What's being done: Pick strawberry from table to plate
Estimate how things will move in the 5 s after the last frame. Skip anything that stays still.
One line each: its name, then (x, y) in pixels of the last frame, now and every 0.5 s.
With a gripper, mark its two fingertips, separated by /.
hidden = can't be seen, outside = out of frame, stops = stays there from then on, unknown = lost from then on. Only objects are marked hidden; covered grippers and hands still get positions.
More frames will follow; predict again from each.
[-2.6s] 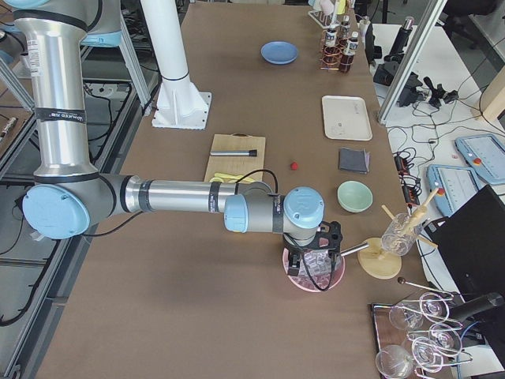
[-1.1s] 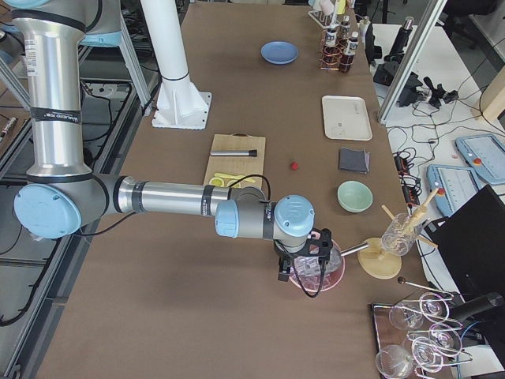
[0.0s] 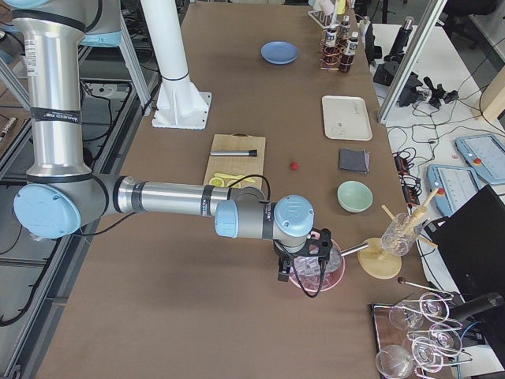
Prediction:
robot's left gripper: outside outside outside outside outside (295, 4)/(292, 9) (287, 28)/(285, 31) (282, 39)/(280, 42) (280, 44)/(277, 46) (279, 46)/(277, 47) (275, 47)/(275, 47)
robot's right gripper: (287, 243)/(283, 272) (287, 243)/(283, 272) (289, 239)/(286, 268) (292, 231)/(291, 259) (293, 224)/(296, 252) (297, 211)/(300, 238) (300, 200)/(302, 225) stops

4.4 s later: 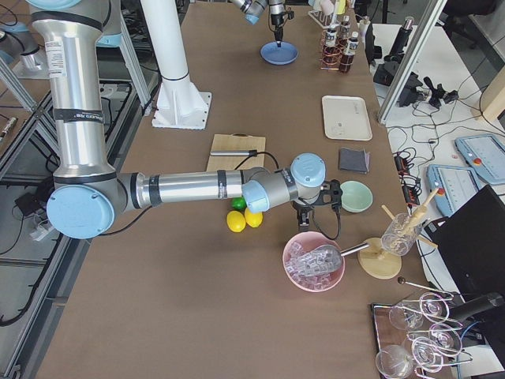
blue plate: (279, 52) (278, 52) (277, 51) (283, 55) (281, 71) (274, 88) (267, 99) (261, 108) (262, 109) stops
robot's left gripper: (279, 45)/(277, 47) (276, 47)/(276, 47) (278, 44)/(278, 44) (284, 44)/(284, 44) (280, 63)/(280, 63) (267, 87)/(267, 87) (261, 96)/(261, 97) (261, 97)/(261, 97) (262, 96)/(262, 98) (263, 92)/(263, 96) (263, 90)/(263, 94)
robot's right gripper: (300, 201)/(302, 226) (300, 201)/(301, 226) (301, 198)/(301, 223) (303, 187)/(303, 211) (301, 172)/(301, 194) (299, 166)/(299, 186) (295, 152)/(295, 171) (290, 147)/(290, 164) (288, 148)/(288, 164) (294, 148)/(294, 164) (294, 153)/(294, 169)

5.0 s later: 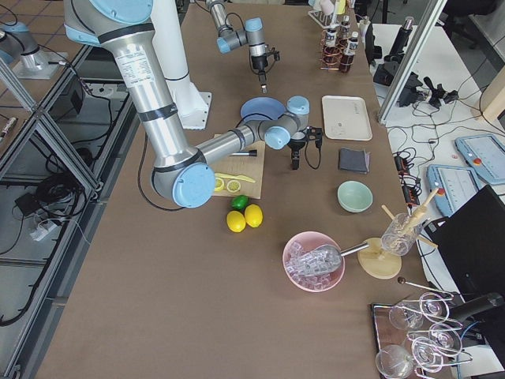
robot's left gripper: (263, 90)/(264, 94) (263, 88)/(263, 92) (264, 86)/(265, 90) (280, 69)/(278, 73) (294, 41)/(289, 47) (300, 25)/(295, 32) (299, 22)/(294, 29) (300, 17)/(295, 24) (298, 15)/(293, 22) (294, 2)/(289, 10) outside
robot's right gripper: (294, 153)/(294, 169) (293, 159)/(293, 171) (297, 155)/(297, 160) (294, 133)/(294, 139) (279, 117)/(279, 123) (267, 107)/(267, 112) (264, 110)/(264, 115) (260, 111)/(260, 116) (262, 102)/(263, 116) (272, 105)/(272, 119) (287, 138)/(288, 154)

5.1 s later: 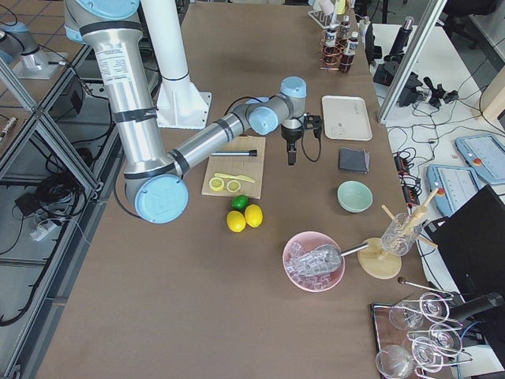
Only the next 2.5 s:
robot's right gripper: (290, 148)/(291, 165) (298, 196)/(299, 219) (295, 225)/(297, 251) (289, 234)/(290, 262) (289, 237)/(289, 265) (289, 239)/(289, 267)

